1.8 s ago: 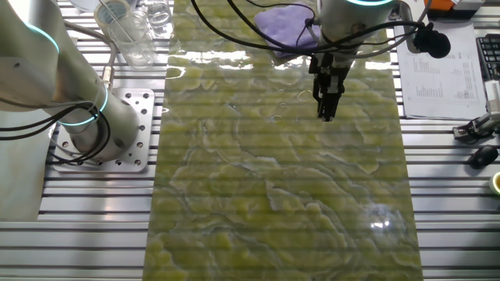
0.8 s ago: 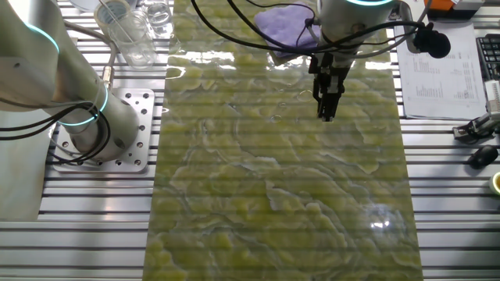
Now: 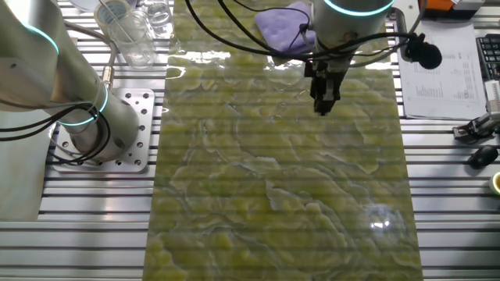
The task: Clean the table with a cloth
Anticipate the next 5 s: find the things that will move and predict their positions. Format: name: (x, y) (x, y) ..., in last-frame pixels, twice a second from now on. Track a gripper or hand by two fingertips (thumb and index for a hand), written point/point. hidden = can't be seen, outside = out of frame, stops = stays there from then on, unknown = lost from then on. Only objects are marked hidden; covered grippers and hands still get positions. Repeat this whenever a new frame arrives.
gripper: (316, 83)/(318, 111) (317, 94)/(318, 102) (318, 98)/(318, 98) stops

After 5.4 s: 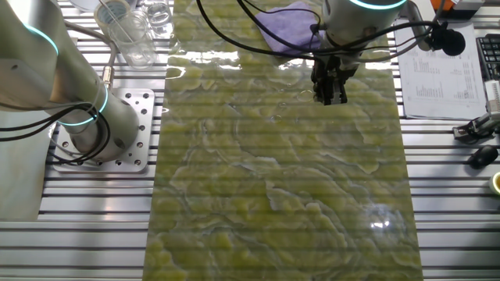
gripper: (317, 99)/(317, 99) (317, 99)/(317, 99) (317, 99)/(317, 99) (317, 99)/(317, 99) (317, 99)/(317, 99) (317, 99)/(317, 99) (316, 90)/(316, 90) (310, 71)/(310, 71) stops

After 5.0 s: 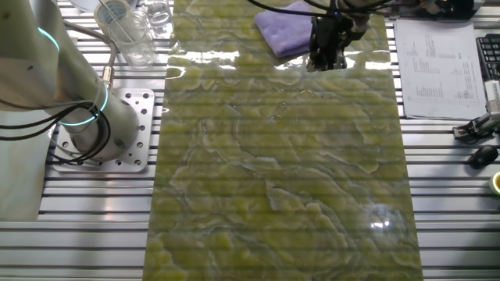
purple cloth: (288, 30) (288, 30) (288, 30) (289, 30) (289, 30) (285, 33) (271, 37) (269, 40) (276, 40) (286, 40) (290, 40)
human hand: outside outside outside outside outside (258, 22)/(252, 30) (242, 27)/(235, 34) (243, 28)/(234, 35) (256, 25)/(244, 32) (268, 23)/(255, 31) (271, 22)/(259, 31)
gripper: (310, 71)/(310, 71) (310, 71)/(310, 71) (302, 57)/(302, 57) (295, 51)/(295, 51) (296, 52)/(296, 52) (293, 43)/(295, 51) (282, 22)/(287, 35) (278, 19)/(284, 38) (278, 19)/(285, 38) (274, 11)/(281, 36) (277, 18)/(283, 42)

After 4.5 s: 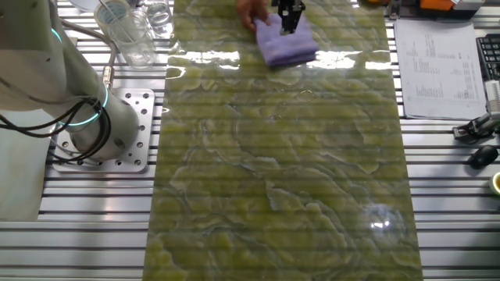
purple cloth: (286, 40) (290, 40) (294, 40) (299, 39) (303, 39) (307, 39) (300, 40) (297, 39) (294, 39) stops
human hand: (268, 23)/(255, 31) (271, 22)/(259, 31) (274, 21)/(263, 30) (276, 20)/(267, 29) (279, 20)/(271, 29) (282, 19)/(275, 28) (277, 20)/(267, 27) (272, 19)/(264, 29) (267, 20)/(261, 29) stops
gripper: (274, 11)/(282, 36) (275, 17)/(281, 41) (285, 20)/(292, 43) (287, 20)/(295, 43) (288, 23)/(294, 42) (287, 24)/(293, 42) (287, 23)/(294, 42) (287, 23)/(294, 42) (287, 24)/(293, 42) (286, 18)/(294, 44) (287, 15)/(297, 45)

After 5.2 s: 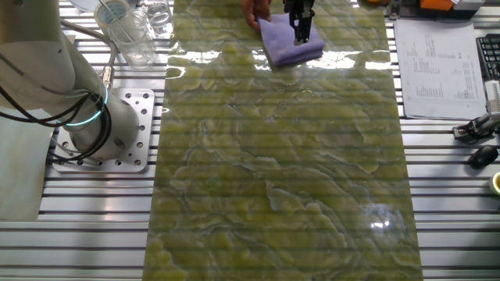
purple cloth: (291, 40) (298, 38) (298, 38) (296, 38) (296, 39) (295, 39) (293, 39) (290, 42) (287, 49) (286, 55) (287, 61)
human hand: (268, 20)/(259, 29) (277, 16)/(267, 24) (276, 15)/(266, 23) outside outside outside outside outside outside outside outside
gripper: (287, 17)/(296, 46) (288, 20)/(296, 48) (289, 25)/(297, 52) (287, 31)/(296, 56) (289, 33)/(295, 54) (290, 39)/(293, 51) (289, 44)/(290, 46) (284, 44)/(285, 46) (279, 50)/(280, 52) (281, 58)/(282, 60) (281, 63)/(282, 65)

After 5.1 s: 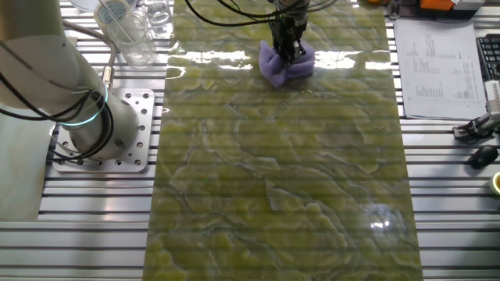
purple cloth: (287, 62) (287, 66) (287, 71) (286, 77) (285, 85) (286, 93) (285, 99) (288, 101) (290, 99) (292, 97) (293, 94)
gripper: (281, 65)/(283, 67) (282, 69)/(284, 71) (282, 76)/(283, 78) (281, 81)/(283, 83) (281, 88)/(282, 90) (282, 95)/(283, 97) (281, 102)/(282, 104) (286, 101)/(288, 103) (287, 100)/(288, 102) (288, 97)/(289, 99) (291, 88)/(292, 90)

